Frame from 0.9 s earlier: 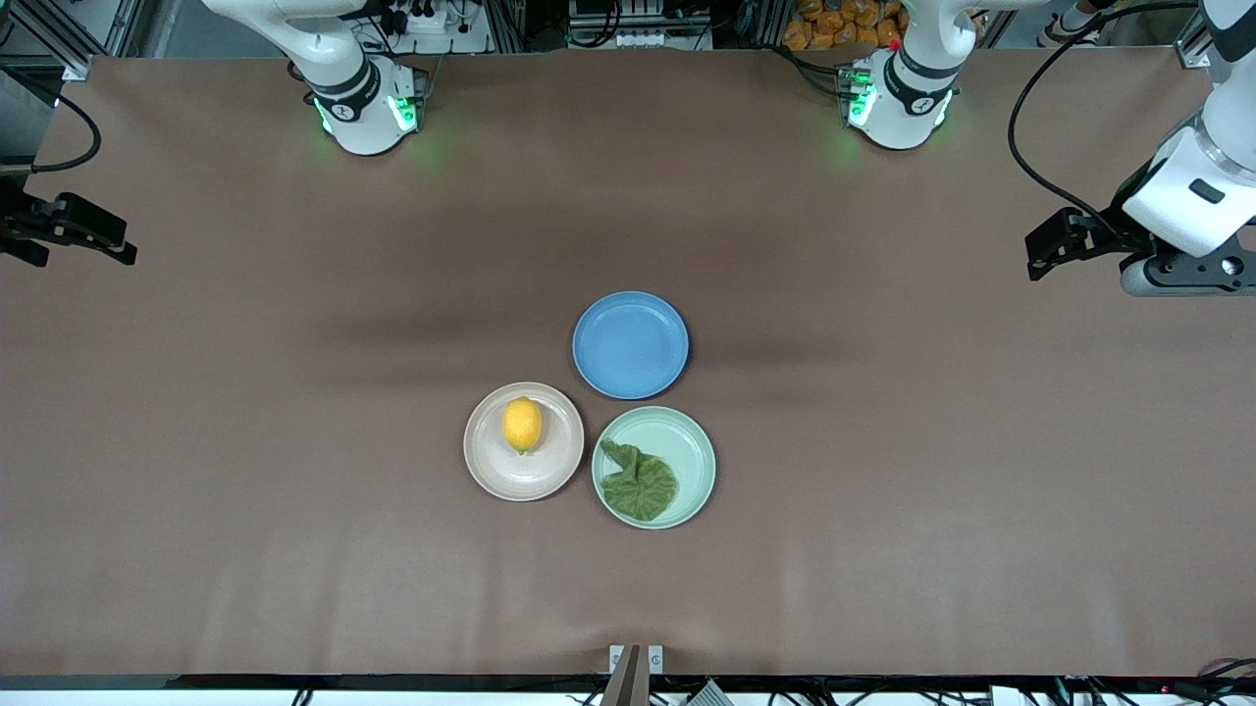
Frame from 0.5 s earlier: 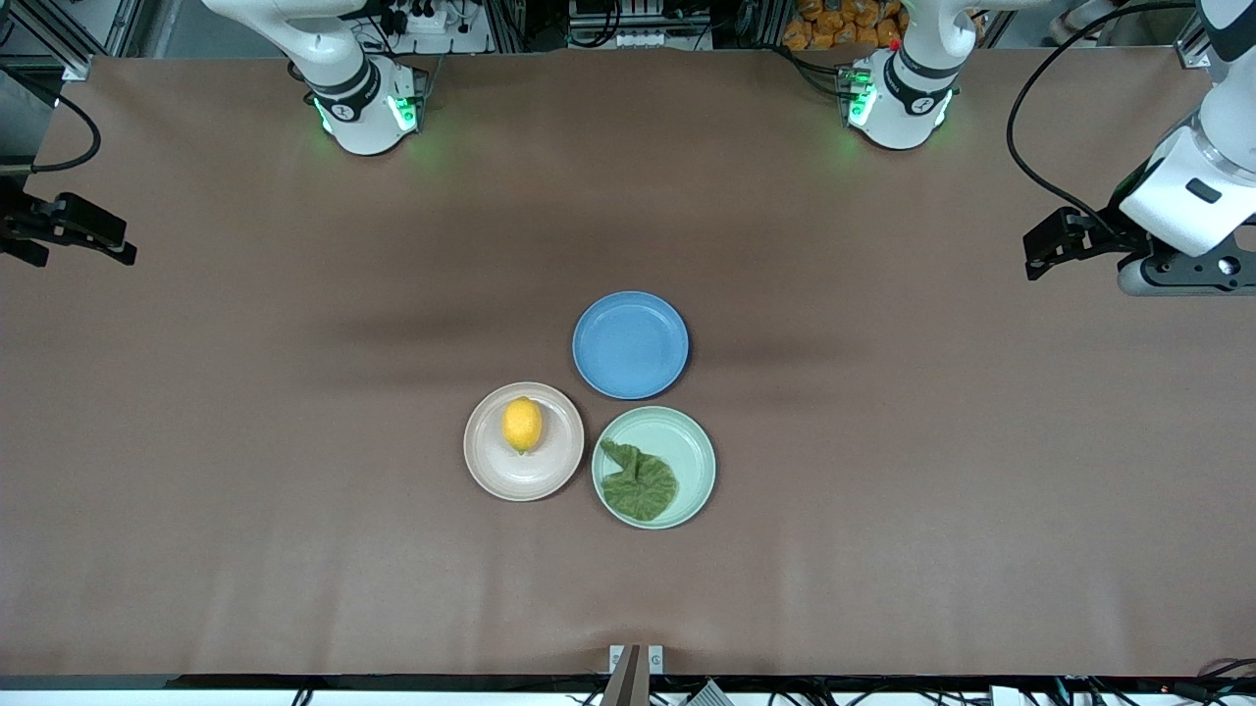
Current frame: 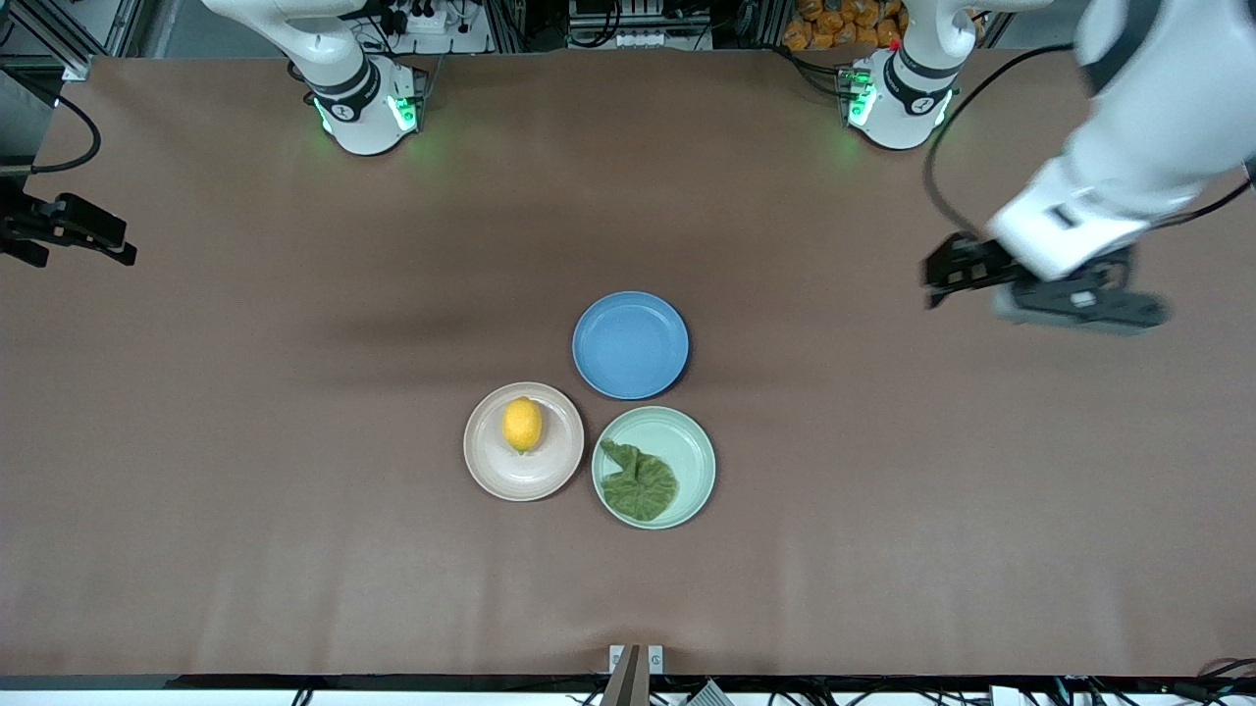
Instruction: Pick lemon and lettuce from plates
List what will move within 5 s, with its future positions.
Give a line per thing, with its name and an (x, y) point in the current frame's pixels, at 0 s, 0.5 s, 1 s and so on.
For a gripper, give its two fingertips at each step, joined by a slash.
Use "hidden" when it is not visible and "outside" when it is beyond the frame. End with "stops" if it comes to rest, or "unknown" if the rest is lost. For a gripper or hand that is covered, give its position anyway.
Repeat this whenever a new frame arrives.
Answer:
green lettuce leaf: (638, 482) (638, 482) (638, 482) (638, 482) (638, 482) (638, 482) (636, 482) (634, 488) (646, 492) (668, 490) (716, 485)
robot's left gripper: (930, 305)/(1010, 317) (748, 380)/(815, 407) (648, 420)/(704, 451) (620, 439)/(668, 469) (613, 439)/(658, 468) (616, 443)/(658, 469) (623, 452)/(648, 467) (632, 464)/(642, 470) (660, 478)/(661, 478) (672, 471)/(673, 472) (715, 464)/(716, 465)
robot's right gripper: (51, 260)/(132, 258) (52, 261)/(132, 259) (82, 268)/(159, 265) (228, 303)/(297, 298) (336, 361)/(400, 356) (422, 391)/(481, 392) (475, 414)/(528, 418) (486, 423)/(538, 426) (500, 422)/(551, 425) (502, 425)/(550, 427) (505, 432)/(538, 434)

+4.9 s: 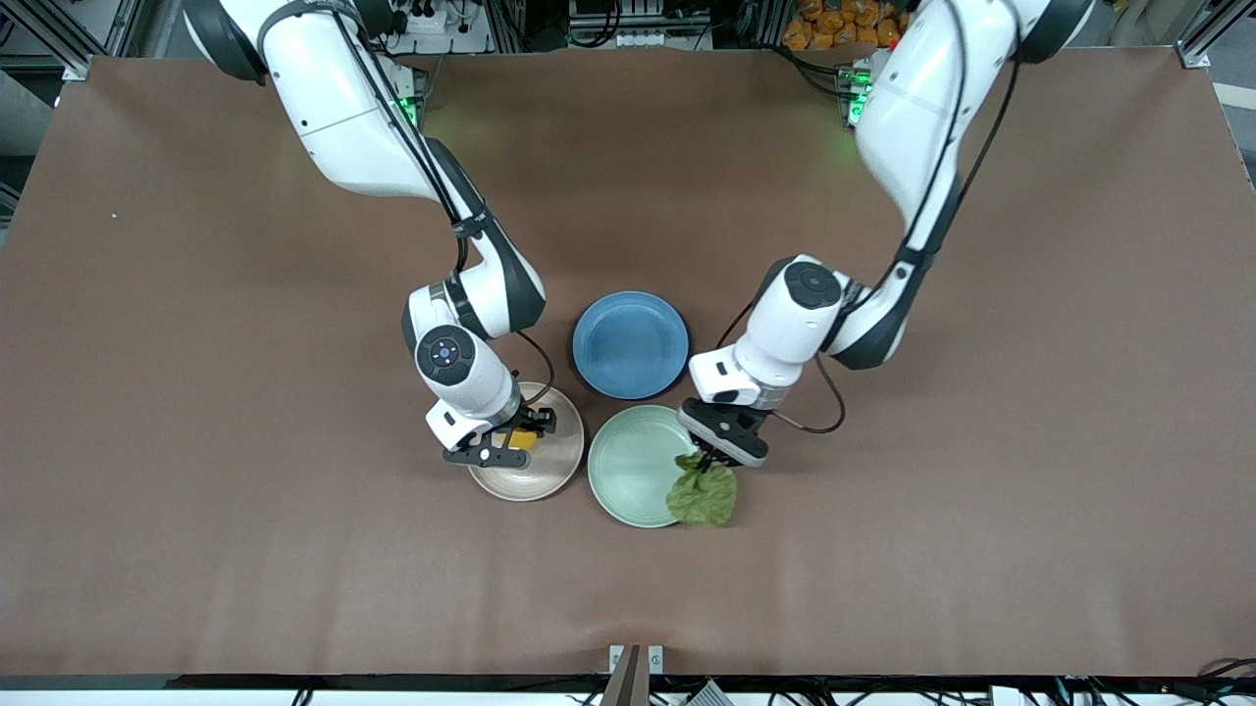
yellow lemon: (520, 429) (457, 437) (394, 444) (317, 452) (270, 449) (248, 429) (265, 399) (285, 388) stops
green lettuce leaf: (701, 490) (787, 462) (873, 433) (894, 429) stops
robot's left gripper: (701, 468)/(702, 469) (852, 448)/(854, 449) (915, 430)/(924, 434) (936, 433)/(970, 449) (1008, 414)/(1077, 438) (1021, 352)/(1098, 354) (1067, 329)/(1151, 327) (1084, 301)/(1172, 297) (1088, 290)/(1179, 287) (1082, 290)/(1171, 289) (1067, 286)/(1155, 287)
robot's right gripper: (506, 430)/(541, 432) (473, 431)/(507, 435) (394, 443)/(429, 444) (309, 453)/(345, 451) (248, 448)/(283, 443) (249, 426)/(282, 422) (262, 395)/(294, 392) (278, 391)/(312, 387) (247, 404)/(298, 396) (210, 410)/(266, 400) (164, 370)/(224, 367)

